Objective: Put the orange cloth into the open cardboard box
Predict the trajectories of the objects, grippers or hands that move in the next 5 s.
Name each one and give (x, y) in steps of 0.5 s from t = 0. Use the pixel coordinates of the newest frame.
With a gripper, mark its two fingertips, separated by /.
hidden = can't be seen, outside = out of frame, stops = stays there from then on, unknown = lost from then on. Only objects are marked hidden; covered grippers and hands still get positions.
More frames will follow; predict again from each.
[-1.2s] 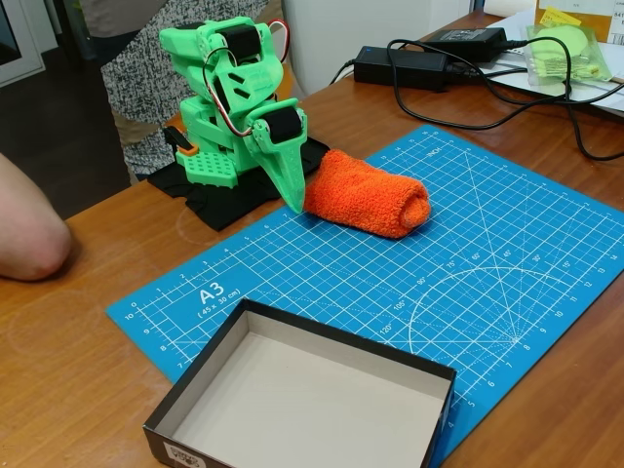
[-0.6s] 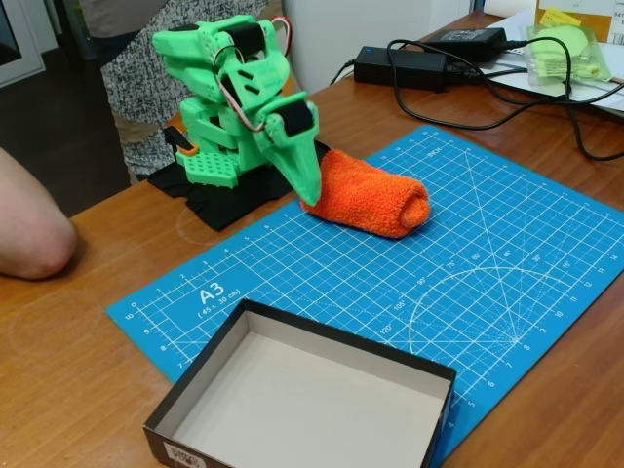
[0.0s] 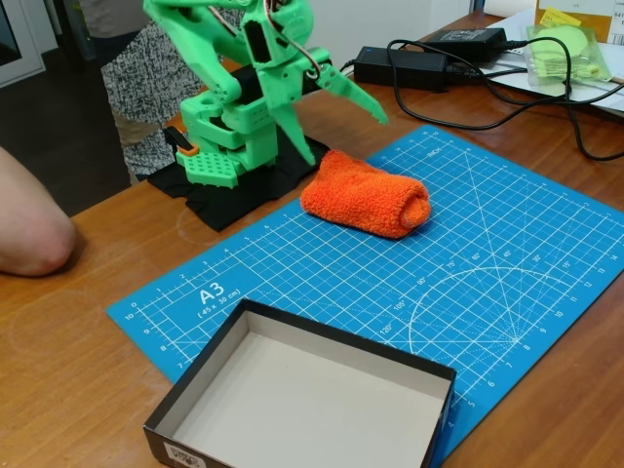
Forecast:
orange cloth: (365, 195) (365, 195) (366, 194) (366, 194) (366, 195) (370, 199) (372, 177) (292, 204) (192, 245) (224, 337) (263, 357)
gripper: (316, 160)/(378, 142) (333, 179)/(395, 155) (347, 179)/(392, 149) (330, 178)/(383, 146) (331, 217)/(380, 184) (352, 234)/(356, 232) (356, 202)/(359, 201) (306, 204)/(310, 204) (197, 265)/(195, 267) (249, 332)/(246, 334) (274, 378)/(271, 381)

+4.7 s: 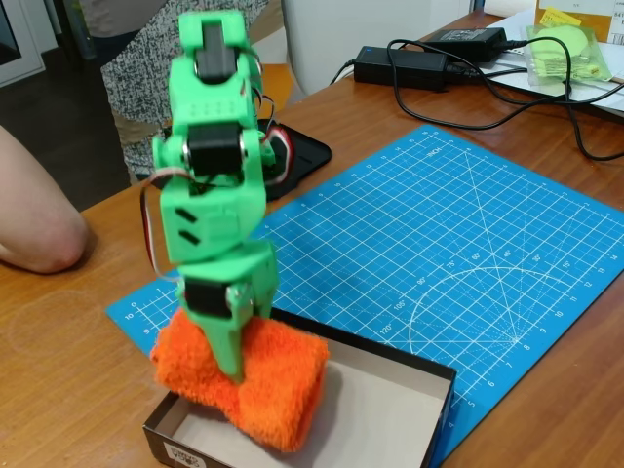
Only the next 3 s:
orange cloth: (243, 376) (276, 344) (259, 375) (266, 395) (269, 406) stops
gripper: (246, 373)/(242, 376) (286, 356)/(283, 358) (266, 377)/(263, 379) (293, 388)/(271, 416) (312, 349)/(294, 380) (400, 123)/(401, 123) (338, 164)/(338, 164)

